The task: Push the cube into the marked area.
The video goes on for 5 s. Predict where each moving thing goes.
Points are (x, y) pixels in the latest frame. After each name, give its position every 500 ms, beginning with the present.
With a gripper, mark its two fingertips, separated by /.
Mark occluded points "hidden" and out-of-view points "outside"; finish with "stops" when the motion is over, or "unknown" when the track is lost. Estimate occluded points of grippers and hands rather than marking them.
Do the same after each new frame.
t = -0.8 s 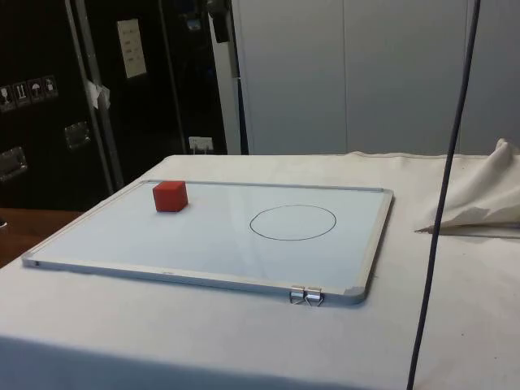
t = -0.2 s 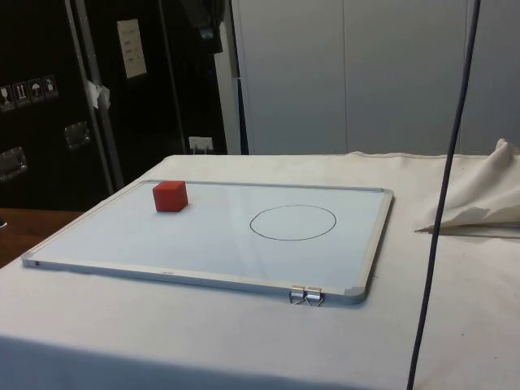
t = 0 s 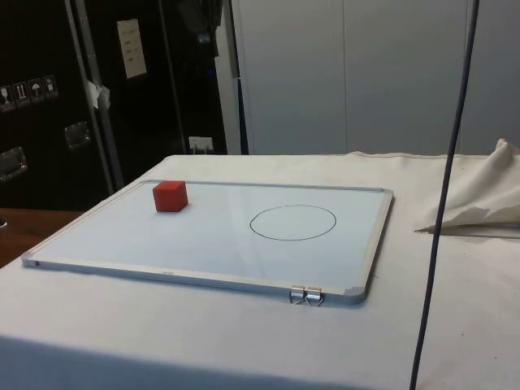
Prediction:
red cube: (171, 197) (171, 197) (171, 197) (171, 197) (171, 197) (171, 197) (173, 196) (175, 196) (189, 197) (213, 199) (237, 201)
black gripper: (211, 57)/(211, 55) (182, 75)/(183, 73) (162, 101)/(164, 100) (148, 129)/(150, 128) (138, 155)/(140, 153) (139, 173)/(140, 171) (150, 186)/(151, 184) (161, 200)/(162, 197) (175, 196)/(177, 193) (199, 202)/(201, 200) (222, 205)/(223, 203)

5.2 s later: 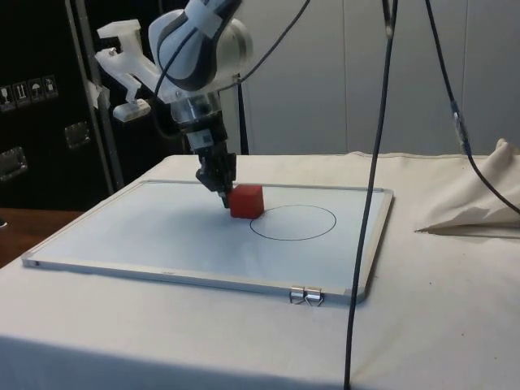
red cube: (246, 202) (259, 202) (270, 202) (274, 202) (274, 202) (274, 202) (274, 202) (274, 202) (279, 204) stops
black gripper: (231, 206)/(232, 204) (251, 200)/(252, 198) (272, 194)/(273, 191) (291, 188)/(292, 186) (297, 185)/(298, 183) (297, 181)/(298, 180) (279, 184)/(279, 182) (271, 189)/(271, 188) (281, 190)/(282, 188) (276, 187)/(276, 185) (261, 178)/(261, 176)

